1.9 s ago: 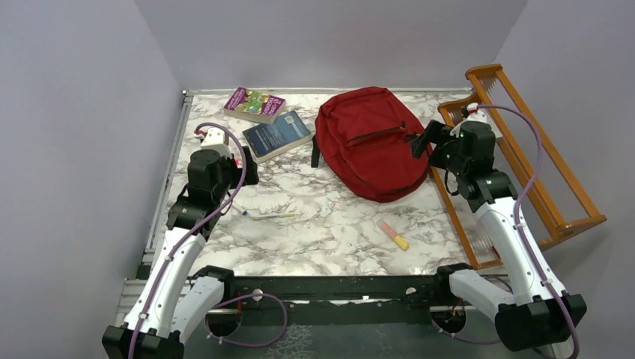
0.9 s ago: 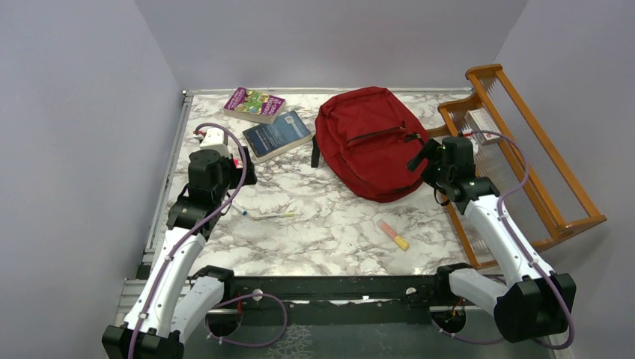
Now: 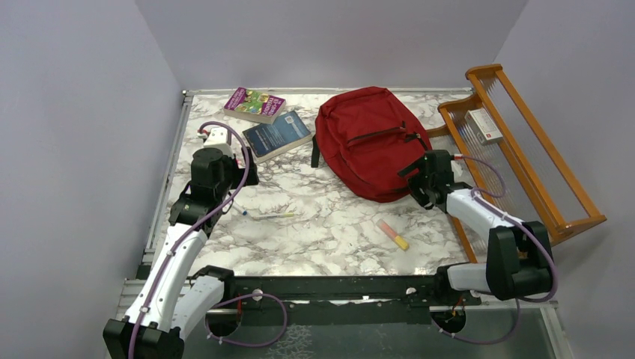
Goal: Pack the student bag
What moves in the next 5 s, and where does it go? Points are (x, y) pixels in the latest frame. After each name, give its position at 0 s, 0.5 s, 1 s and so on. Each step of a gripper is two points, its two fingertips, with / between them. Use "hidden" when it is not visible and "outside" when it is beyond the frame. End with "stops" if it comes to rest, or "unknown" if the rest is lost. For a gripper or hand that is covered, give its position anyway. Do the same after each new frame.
red backpack: (372, 143) (372, 143) (373, 139) (380, 140) (383, 139) (328, 145) (293, 157) (307, 179) (314, 181) stops
white pen with yellow tip: (275, 215) (275, 215) (275, 215) (275, 215) (275, 215) (275, 215) (273, 221) (276, 234) stops
white marker with blue cap: (235, 205) (235, 205) (235, 205) (235, 205) (235, 205) (235, 205) (234, 207) (224, 215) (213, 225) (218, 221) (218, 221)
robot's left gripper: (224, 168)/(255, 166) (225, 168)/(256, 166) (225, 168)/(255, 166) (234, 160)/(264, 159) (246, 148)/(274, 148) (243, 149)/(272, 149) (221, 158)/(252, 153) (231, 163)/(261, 159) (240, 166)/(268, 163) (238, 169)/(265, 162) (244, 162)/(270, 155)
robot's right gripper: (401, 173)/(413, 192) (404, 181)/(407, 185) (410, 154)/(411, 154) (417, 121)/(418, 121) (395, 101)/(396, 101) (330, 102)/(331, 102) (294, 114)/(294, 114) (332, 155)/(335, 153) (366, 164)/(387, 158) (374, 155)/(400, 150) (352, 144)/(375, 140)

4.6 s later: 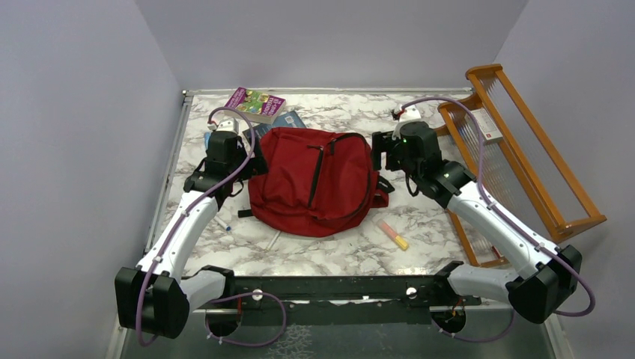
robot's left gripper: (238, 169)/(265, 162) (248, 158)/(273, 152) (278, 161)/(300, 157) (279, 177)/(300, 172) (281, 165)/(303, 161) (283, 165)/(304, 162) (284, 165)/(305, 162) (285, 165)/(306, 162) (284, 159)/(306, 158) (291, 127)/(313, 132) (294, 130)/(315, 135)
robot's right gripper: (372, 153)/(397, 148) (344, 141)/(366, 136) (339, 143)/(351, 141) (361, 165)/(373, 165) (353, 131)/(363, 133) (335, 147)/(344, 150) (333, 150)/(341, 153) (335, 152)/(338, 154) (339, 152)/(339, 152) (347, 138)/(347, 138) (344, 139)/(348, 140)

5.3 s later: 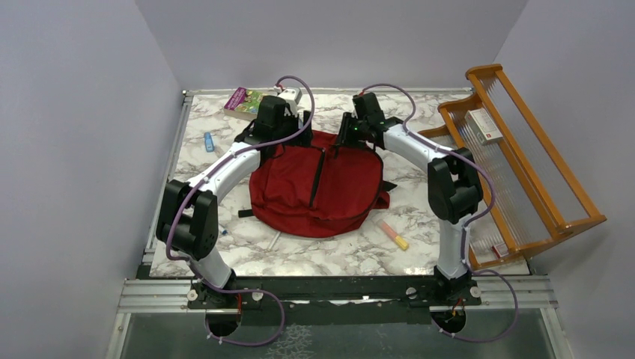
robot's left gripper: (290, 131)/(312, 135) (285, 130)/(308, 133) (285, 130)/(308, 133) (284, 129)/(307, 133) (292, 128)/(313, 133) (310, 134)/(328, 138) (316, 133)/(333, 138) (317, 140)/(322, 142) (314, 141)/(316, 141) (308, 139)/(310, 139) (304, 124)/(316, 126)
robot's right gripper: (335, 144)/(342, 145) (334, 151)/(342, 152) (338, 152)/(342, 152) (341, 145)/(341, 145) (345, 135)/(345, 135) (341, 131)/(341, 131) (339, 129)/(339, 129) (339, 128)/(339, 128) (362, 133)/(362, 133) (379, 154)/(379, 154) (376, 136)/(376, 136)

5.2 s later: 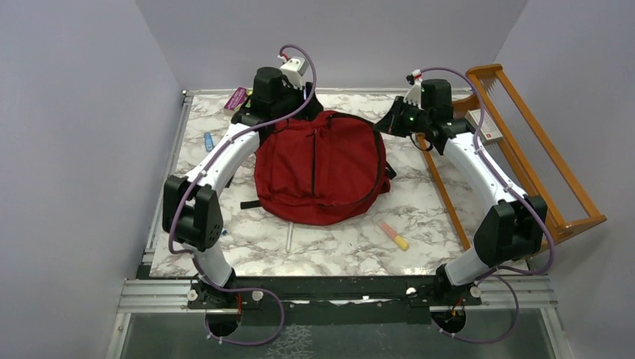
red backpack: (320, 168) (330, 158) (331, 158) (332, 158) (334, 158) (336, 152) (334, 140) (336, 120) (348, 89) (345, 102) (344, 102)
robot's left gripper: (309, 104)/(322, 108) (338, 105)/(342, 122) (358, 89)/(360, 106) (364, 91)/(365, 109) (364, 100)/(364, 106) (361, 98)/(361, 98) (340, 73)/(340, 73) (328, 66)/(328, 66) (307, 42)/(307, 42) (300, 88)/(309, 99) (322, 63)/(335, 91)
robot's right gripper: (376, 127)/(376, 127) (375, 109)/(375, 109) (373, 105)/(373, 105) (372, 108)/(372, 108) (372, 110)/(372, 110) (383, 114)/(383, 114) (396, 131)/(396, 131) (394, 132)/(394, 132) (403, 68)/(403, 68) (389, 96)/(389, 96) (386, 97)/(386, 97)

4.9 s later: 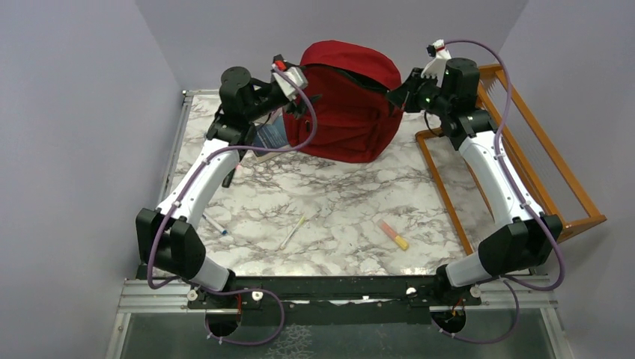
red backpack: (344, 101) (343, 103) (342, 106) (341, 106) (342, 107) (343, 108) (344, 108) (342, 115) stops
robot's left gripper: (306, 68)/(321, 93) (371, 87)/(370, 114) (379, 90)/(375, 110) (372, 91)/(372, 91) (369, 82)/(369, 82) (366, 83)/(366, 83) (358, 94)/(358, 94) (353, 122)/(353, 122) (347, 124)/(347, 124) (341, 110)/(341, 110) (346, 102)/(346, 102)
robot's right gripper: (387, 96)/(387, 96) (384, 102)/(384, 102) (385, 106)/(385, 106) (391, 108)/(391, 108) (393, 130)/(393, 130) (388, 145)/(388, 145) (399, 124)/(419, 126) (389, 90)/(410, 82) (363, 116)/(381, 96) (362, 127)/(377, 101) (353, 129)/(366, 101)

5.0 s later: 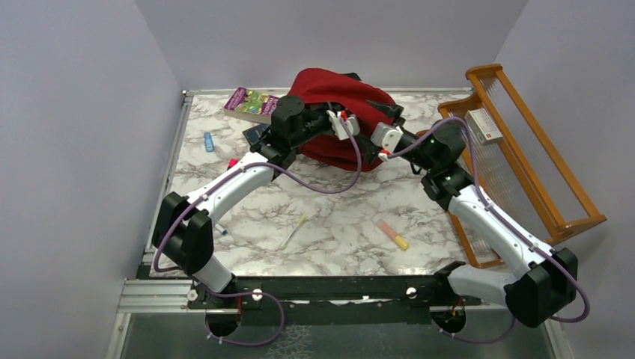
red backpack: (342, 119) (341, 120) (339, 119) (341, 117) (343, 115) (341, 114) (343, 108) (350, 103) (345, 131) (347, 155) (348, 160)
robot's left gripper: (346, 102)/(346, 102) (346, 109)/(346, 109) (338, 123)/(338, 123) (336, 89)/(336, 89) (319, 57)/(319, 57) (332, 30)/(332, 30) (344, 29)/(344, 29) (363, 8)/(363, 8) (348, 76)/(348, 76) (337, 108)/(337, 108) (339, 120)/(339, 120)
robot's right gripper: (353, 129)/(366, 101) (357, 106)/(366, 92) (361, 84)/(362, 83) (363, 42)/(363, 42) (366, 42)/(366, 42) (394, 78)/(394, 78) (390, 123)/(390, 123) (403, 101)/(403, 101) (386, 131)/(386, 131) (387, 144)/(397, 148) (393, 135)/(404, 137)

